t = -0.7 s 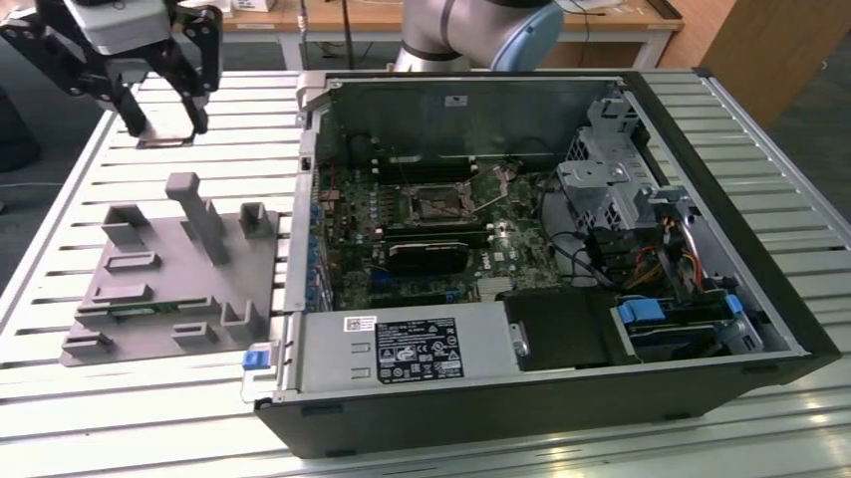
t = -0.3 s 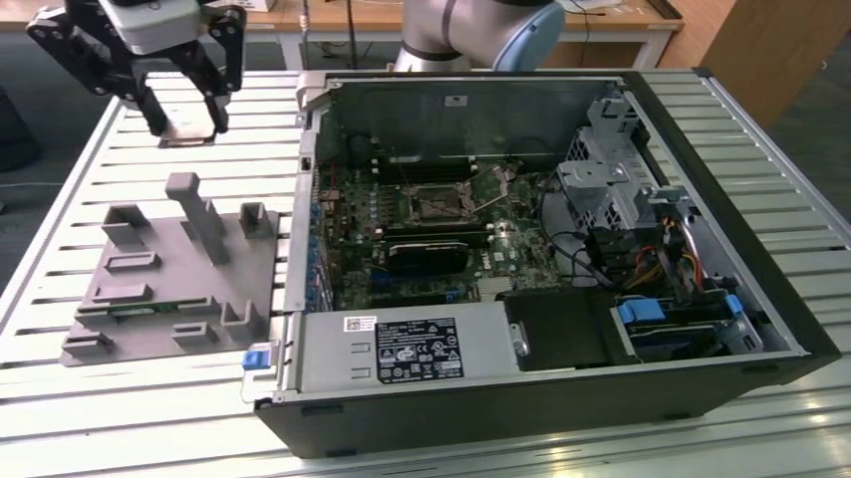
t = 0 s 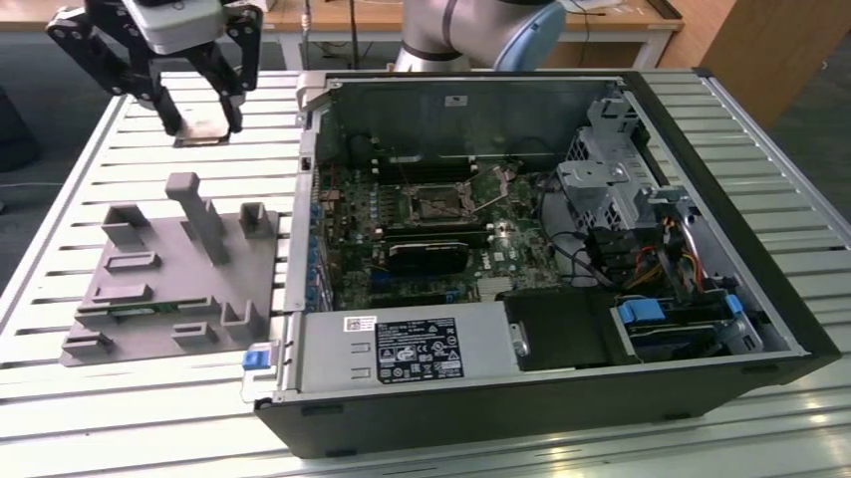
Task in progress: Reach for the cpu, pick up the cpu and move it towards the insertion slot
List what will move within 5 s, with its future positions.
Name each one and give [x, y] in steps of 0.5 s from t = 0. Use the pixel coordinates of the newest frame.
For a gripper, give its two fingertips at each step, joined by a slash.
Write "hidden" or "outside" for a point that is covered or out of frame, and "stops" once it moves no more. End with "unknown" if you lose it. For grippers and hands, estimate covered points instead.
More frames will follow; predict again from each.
silver cpu: [201, 129] [223, 127] [244, 125] [261, 121] [278, 118] [292, 115] [305, 112] [317, 108] [330, 105] [342, 104] [354, 104]
gripper: [235, 127]/[182, 129] [257, 126]/[204, 128] [276, 124]/[224, 126] [293, 122]/[242, 124] [308, 119]/[258, 121] [322, 116]/[272, 118] [333, 112]/[284, 114] [344, 109]/[296, 111] [356, 106]/[308, 108] [368, 103]/[321, 105] [382, 103]/[336, 105]

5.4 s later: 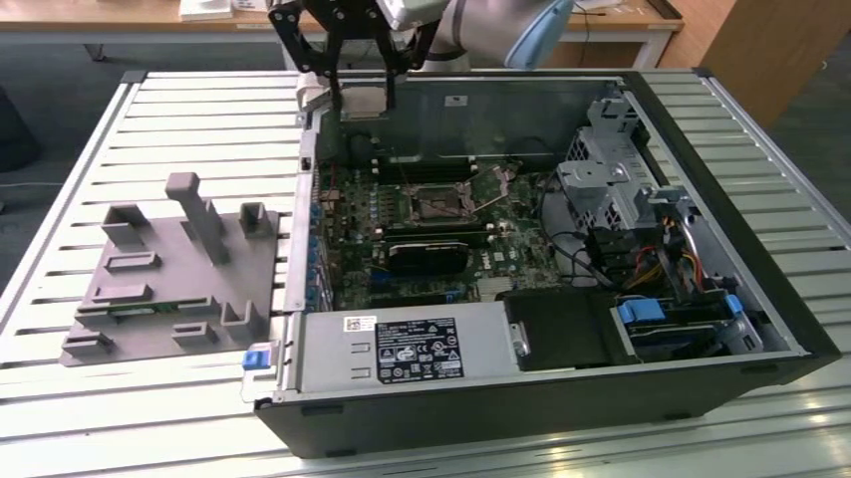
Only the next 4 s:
silver cpu: [363, 104] [371, 104] [378, 103] [387, 102] [396, 101] [408, 100] [420, 100] [433, 99] [440, 98]
gripper: [388, 104]/[342, 105] [395, 105]/[350, 106] [402, 105]/[357, 106] [409, 104]/[365, 104] [419, 103]/[375, 103] [428, 103]/[384, 103] [440, 102]/[397, 102] [454, 101]/[411, 101] [467, 100]/[424, 100]

